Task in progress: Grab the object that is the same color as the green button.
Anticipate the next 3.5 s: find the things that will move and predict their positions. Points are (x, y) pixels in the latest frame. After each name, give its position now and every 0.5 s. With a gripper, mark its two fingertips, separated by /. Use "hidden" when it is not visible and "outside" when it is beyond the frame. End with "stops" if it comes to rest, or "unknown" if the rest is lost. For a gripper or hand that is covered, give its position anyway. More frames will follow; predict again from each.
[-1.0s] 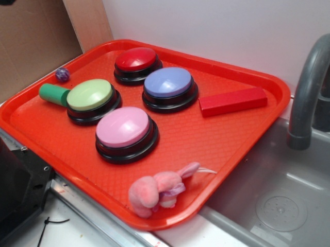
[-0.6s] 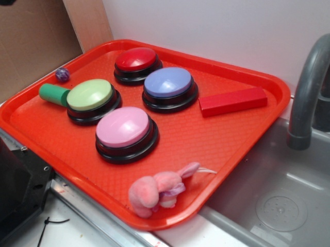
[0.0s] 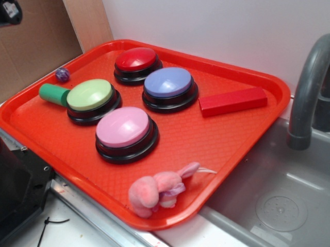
green cylinder: (56, 95) (56, 95) (55, 95) (55, 96) (55, 97) (44, 84) (43, 48) (45, 16)
robot's right gripper: outside/(11, 23) outside/(22, 46) (5, 85)/(40, 65) (31, 100)/(61, 82) (44, 100)/(67, 86) (38, 92)/(63, 80) (32, 36)/(61, 29) (57, 13)/(78, 12)

